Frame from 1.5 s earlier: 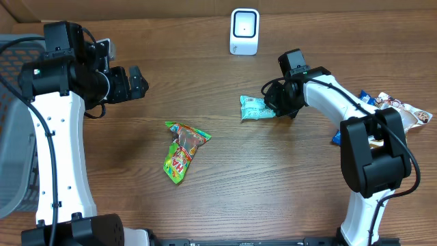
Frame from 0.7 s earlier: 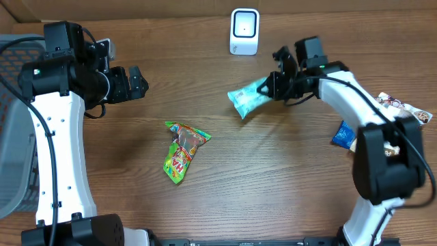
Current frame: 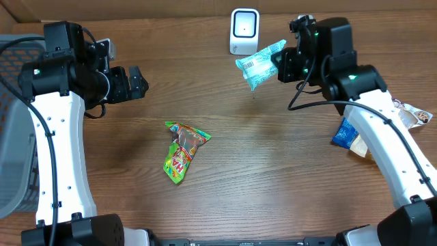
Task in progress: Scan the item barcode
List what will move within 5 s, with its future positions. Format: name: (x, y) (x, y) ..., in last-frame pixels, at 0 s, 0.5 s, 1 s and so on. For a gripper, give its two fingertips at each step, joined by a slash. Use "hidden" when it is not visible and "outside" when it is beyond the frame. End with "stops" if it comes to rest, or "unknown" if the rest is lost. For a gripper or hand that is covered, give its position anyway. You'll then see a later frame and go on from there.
teal snack packet: (262, 64) (260, 47) (259, 30) (257, 15) (255, 14) (253, 13) (251, 14) (252, 13) (253, 9) (258, 6) (247, 16)
robot's right gripper: (275, 58)/(275, 58) (270, 33)/(271, 33) (267, 14)/(268, 14) (257, 15)/(257, 15) (250, 19)/(250, 19) (254, 12)/(255, 12) (251, 15)/(251, 15) (252, 13)/(253, 12) (254, 6)/(254, 5) (258, 6)/(259, 6) (244, 15)/(244, 15)

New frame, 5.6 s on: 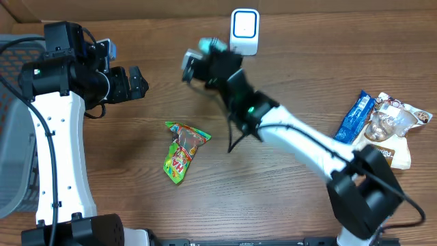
teal snack packet: (213, 46) hidden hidden (336, 107) (347, 118) hidden hidden (332, 112) (332, 112) (332, 112) hidden
green gummy candy bag: (184, 149) (184, 149) (184, 149) (184, 149) (184, 149) (184, 149) (184, 149) (185, 150) (200, 147) (235, 140) (239, 140)
robot's right gripper: (210, 55)/(211, 55) (231, 102)/(232, 102) (274, 98)/(275, 98) (356, 111)/(357, 112) (345, 95)/(371, 116) (267, 79)/(293, 90) (202, 124)/(228, 129) (178, 149)/(204, 147) (202, 147)/(202, 147) (241, 139)/(261, 142) (236, 108)/(258, 108)

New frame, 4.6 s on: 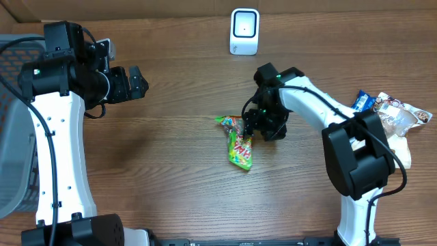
green gummy candy bag: (238, 139) (239, 140) (240, 140) (248, 141) (243, 145) (234, 133) (228, 149) stops
robot's right gripper: (245, 139)/(264, 140) (234, 109)/(256, 108) (222, 132)/(253, 123) (242, 137)/(260, 131) (245, 140)/(245, 140) (232, 129)/(232, 129) (234, 138)/(240, 140) (241, 130)/(264, 133) (225, 151)/(251, 133) (213, 146)/(231, 128) (208, 162)/(223, 146)

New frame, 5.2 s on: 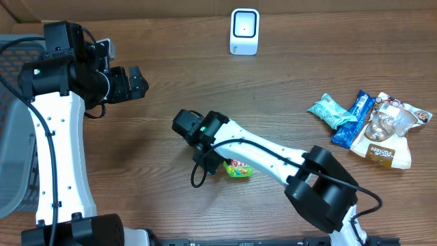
green gummy candy bag: (229, 151) (246, 144) (243, 144) (223, 149) (229, 142) (247, 142) (251, 142) (251, 142) (255, 138) stops
robot's right gripper: (212, 165)/(226, 148) (237, 151)/(242, 145) (244, 152)/(244, 152) (209, 154)/(209, 153) (229, 146)/(229, 146) (259, 138)/(271, 139) (260, 115)/(263, 115) (247, 138)/(247, 138) (247, 134)/(258, 131) (257, 105)/(287, 101) (250, 122)/(273, 111)

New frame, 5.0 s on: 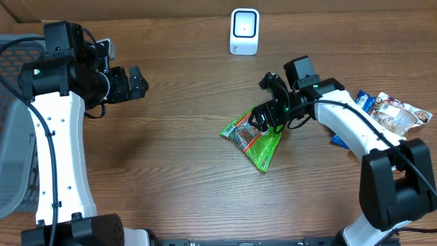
green gummy candy bag: (253, 138) (250, 141) (239, 148) (243, 142) (251, 134) (256, 125) (251, 117) (254, 112) (269, 97) (279, 70) (279, 57)
robot's right gripper: (250, 122)/(273, 111) (247, 132)/(264, 120) (240, 140)/(248, 134) (236, 138)/(243, 133) (244, 139)/(244, 139) (258, 108)/(258, 108) (254, 103)/(254, 102) (256, 99)/(256, 99) (276, 88)/(276, 88) (279, 58)/(279, 58) (276, 61)/(276, 61)

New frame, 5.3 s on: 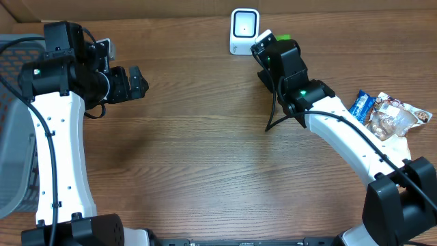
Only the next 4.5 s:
green gummy candy bag: (277, 58) (281, 13) (279, 25) (272, 17) (267, 25) (270, 27) (271, 27) (268, 24) (234, 48) (226, 65)
robot's right gripper: (276, 55)/(276, 55) (279, 14)/(279, 14) (271, 24)/(271, 24) (261, 13)/(261, 13) (257, 24)/(257, 24) (261, 25)/(261, 25) (262, 24)/(262, 24) (255, 22)/(255, 22) (220, 51)/(220, 51) (217, 64)/(217, 64)

